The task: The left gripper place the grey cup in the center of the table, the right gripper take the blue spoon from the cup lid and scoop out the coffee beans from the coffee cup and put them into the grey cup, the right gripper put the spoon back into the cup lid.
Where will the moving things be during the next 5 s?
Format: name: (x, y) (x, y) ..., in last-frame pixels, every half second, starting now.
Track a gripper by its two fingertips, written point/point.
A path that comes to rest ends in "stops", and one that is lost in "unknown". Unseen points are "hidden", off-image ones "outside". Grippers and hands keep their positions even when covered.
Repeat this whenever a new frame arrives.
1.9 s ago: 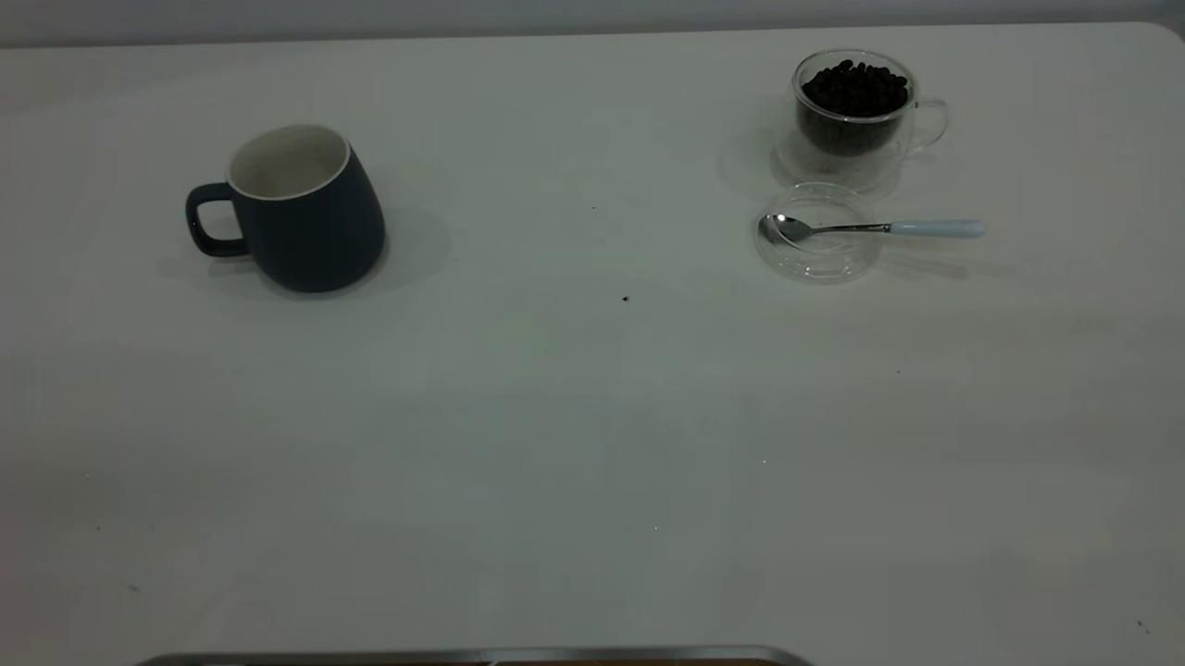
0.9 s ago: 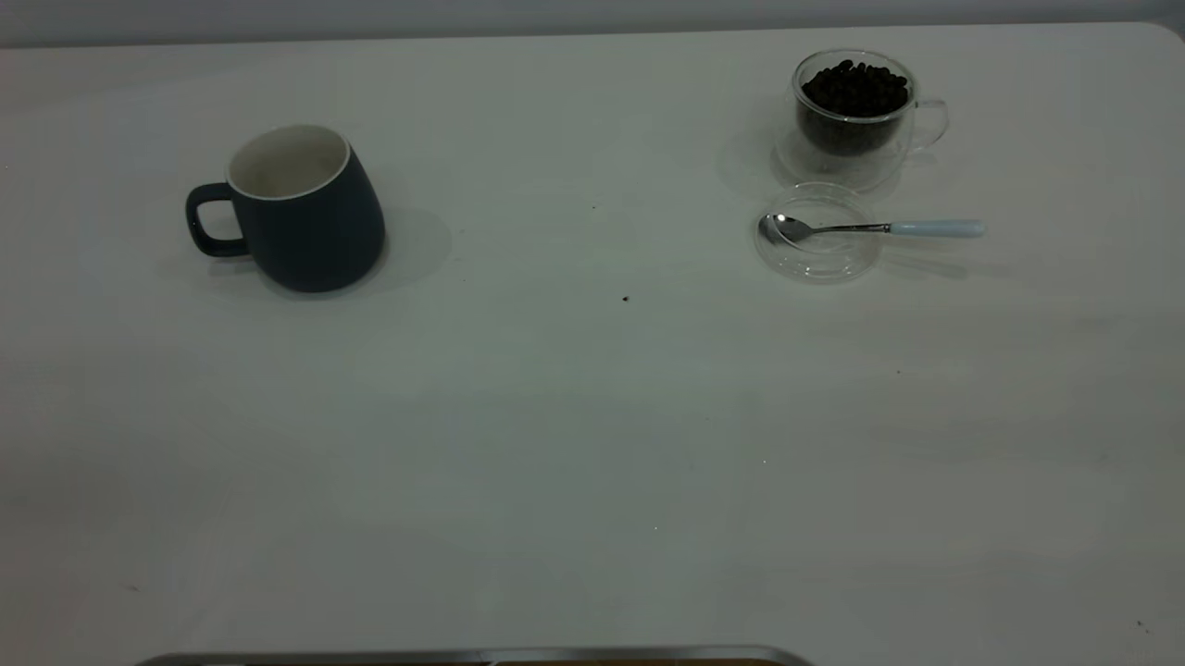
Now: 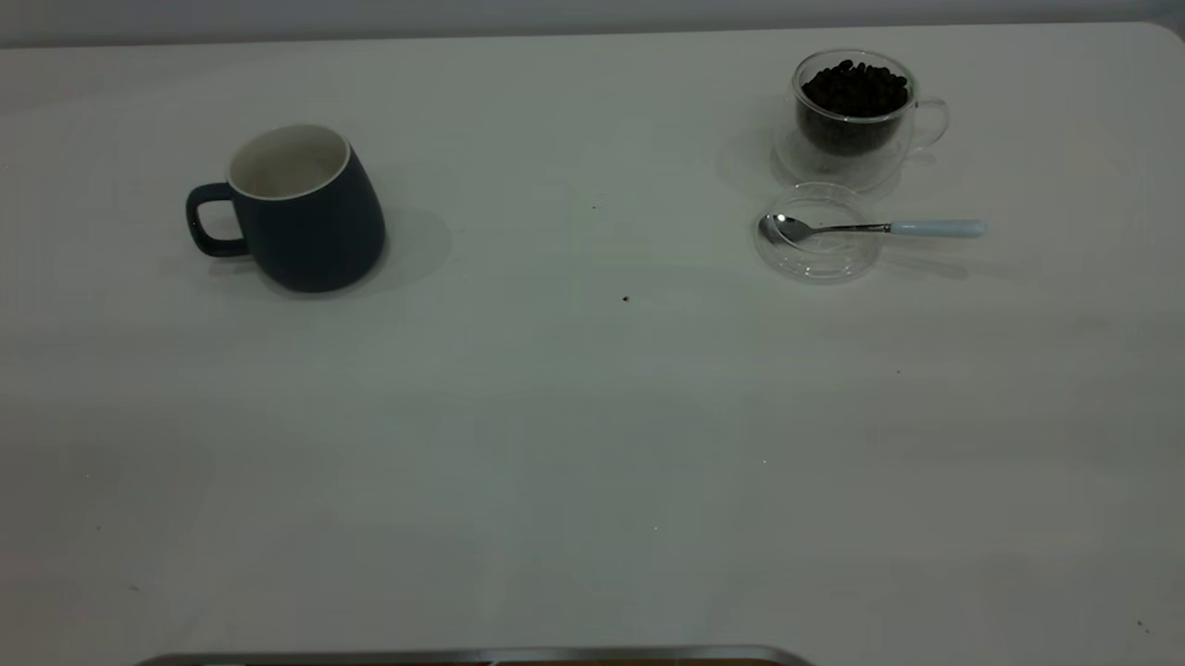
dark grey mug: (296, 207) (296, 207) (296, 207) (296, 207) (296, 207) (296, 207) (350, 201) (443, 195) (517, 198) (538, 202) (539, 202)
robot's left gripper: outside outside outside (39, 18)/(103, 42) (139, 115)/(144, 162) (195, 145)/(194, 195) (270, 168)/(253, 222) (401, 144)/(386, 204) (487, 152)/(474, 215) (429, 85)/(421, 145) outside

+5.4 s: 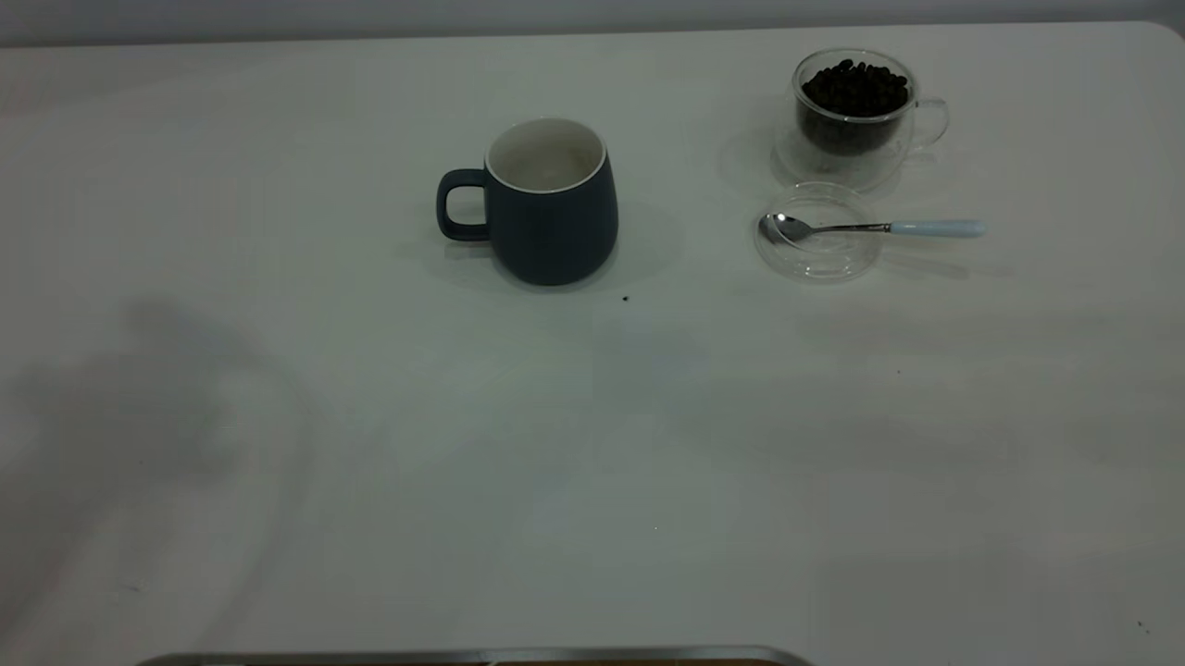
robot's right gripper: outside outside outside outside outside outside outside (1165, 62)/outside (1051, 218)/(1118, 241) (1040, 175)/(1070, 225) (972, 187)/(992, 242)

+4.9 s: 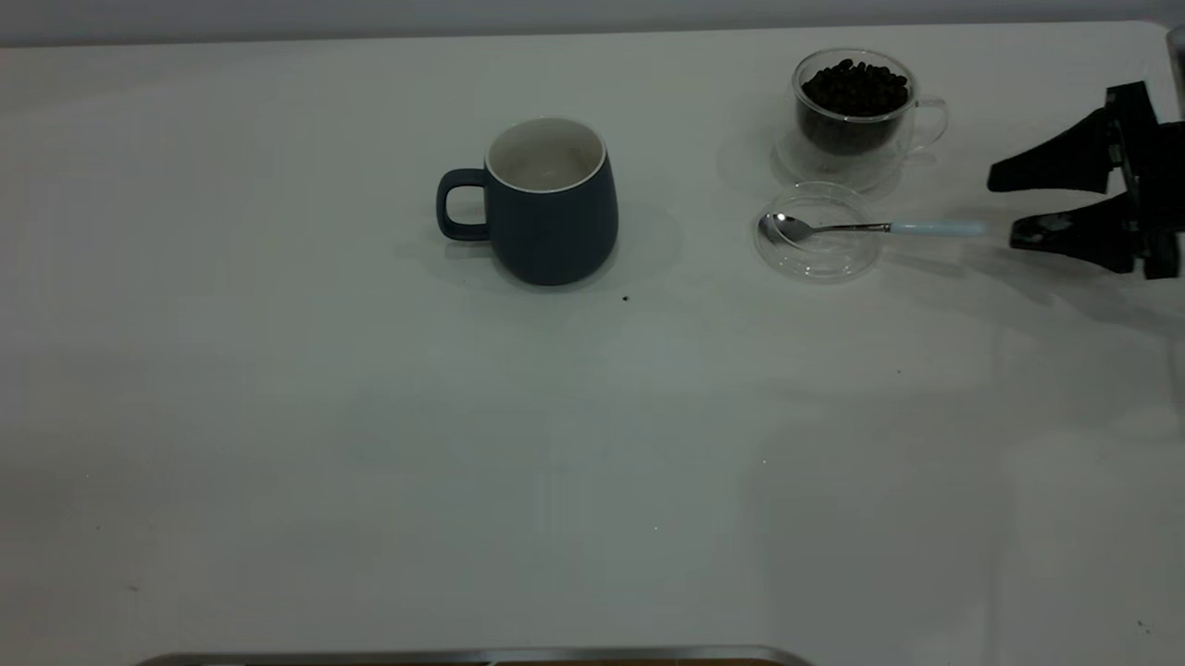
blue-handled spoon: (872, 229) (872, 229) (872, 229) (870, 228) (865, 226) (893, 88) (913, 35) (939, 85) (925, 93) (946, 90) (971, 80)
robot's right gripper: (992, 188)/(1013, 243) (920, 200)/(940, 256) (920, 210)/(934, 253) (920, 218)/(933, 255) (923, 228)/(926, 237) (1022, 22)/(1024, 31) (1036, 10)/(1040, 21) (1012, 68)/(1017, 78) (966, 89)/(972, 98) (995, 81)/(1000, 91) (1025, 77)/(1029, 88)

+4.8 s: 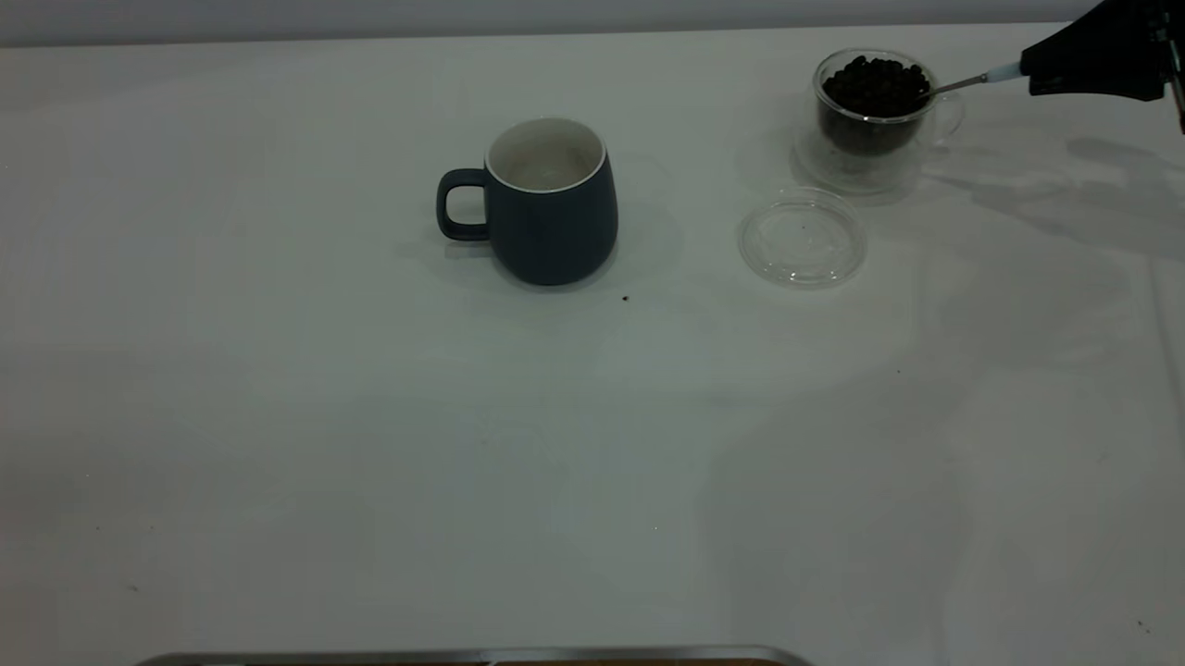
blue-handled spoon: (968, 83) (976, 74) (983, 65) (989, 55) (992, 43) (998, 16) (988, 12) (937, 12) (820, 15) (678, 77) (643, 121)
robot's right gripper: (1027, 74)/(1032, 84) (1021, 64)/(1024, 76) (1045, 53)/(1047, 65) (1060, 58)/(1061, 70) (1060, 52)/(1062, 64) (1076, 4)/(1078, 17) (1060, 12)/(1062, 25) outside/(1037, 13) outside/(890, 6) (736, 50)/(740, 63) (710, 115)/(716, 124)

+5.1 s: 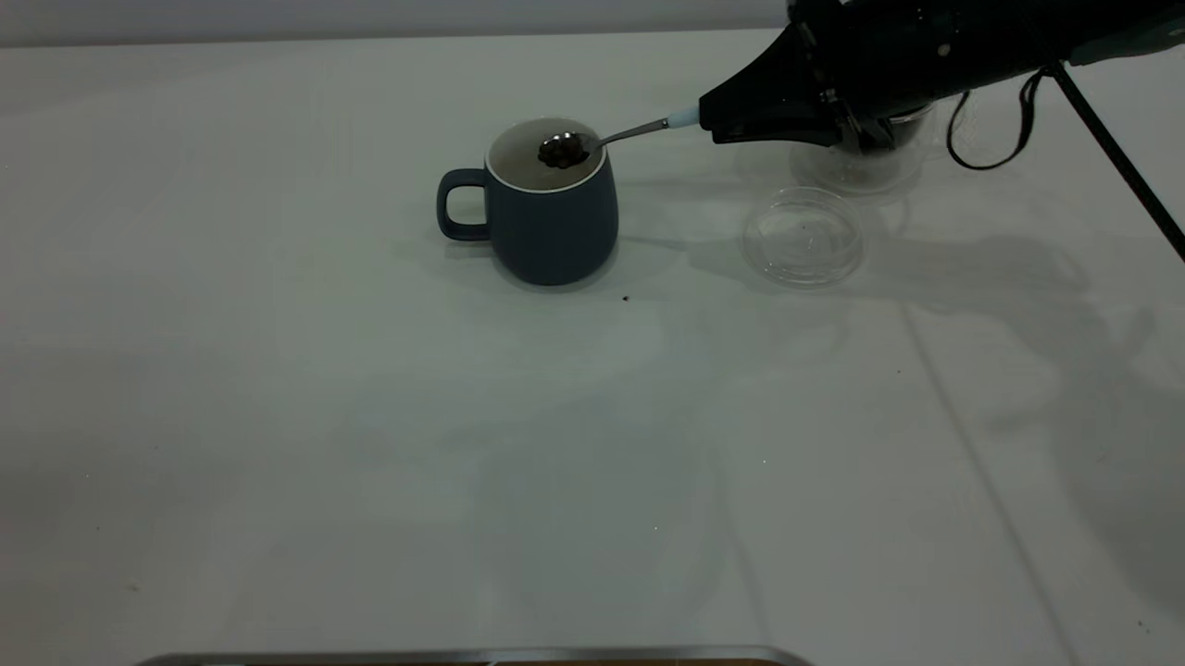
blue-handled spoon: (644, 129) (684, 78) (792, 11) (892, 187) (850, 218) (845, 234) stops
robot's right gripper: (705, 120)/(711, 127) (697, 36)/(704, 36) outside (947, 189)/(954, 194) (911, 211)/(917, 216) (907, 224)/(922, 237) (920, 206)/(960, 227) outside outside outside outside

